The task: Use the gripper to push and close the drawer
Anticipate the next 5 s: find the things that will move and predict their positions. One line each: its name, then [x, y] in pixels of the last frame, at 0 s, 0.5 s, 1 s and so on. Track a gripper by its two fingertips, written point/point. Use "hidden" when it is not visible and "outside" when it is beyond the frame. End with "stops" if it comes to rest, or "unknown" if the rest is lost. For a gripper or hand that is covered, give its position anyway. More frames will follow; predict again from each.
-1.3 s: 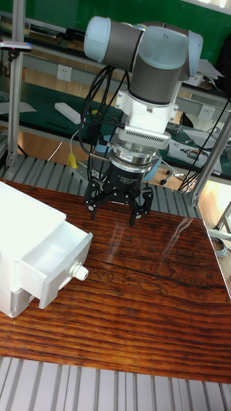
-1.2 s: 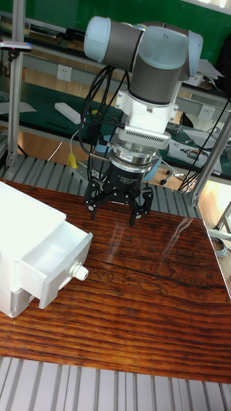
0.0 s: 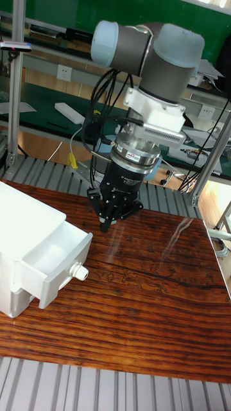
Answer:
black two-finger gripper: [102, 231]/[106, 232] [90, 237]/[94, 238] [87, 247]/[91, 248] [90, 255]/[94, 256] [86, 258]/[97, 258] [82, 262]/[100, 261] [81, 266]/[100, 264] [80, 271]/[98, 269] [79, 272]/[96, 269] [77, 270]/[94, 265] [74, 264]/[91, 260]

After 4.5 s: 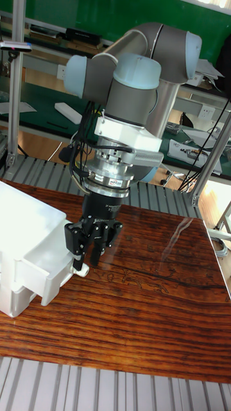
white plastic drawer with white knob: [52, 258] [49, 256] [46, 255] [43, 253] [40, 251] [36, 250] [33, 248] [29, 246] [28, 244] stops
black two-finger gripper: [77, 270]/[94, 265] [74, 264]/[91, 260] [71, 259]/[87, 255] [69, 254]/[84, 250] [67, 250]/[83, 245] [65, 246]/[80, 242] [63, 241]/[77, 238] [61, 237]/[74, 234] [60, 236]/[73, 233] [71, 233]/[81, 231] [85, 230]/[92, 229]

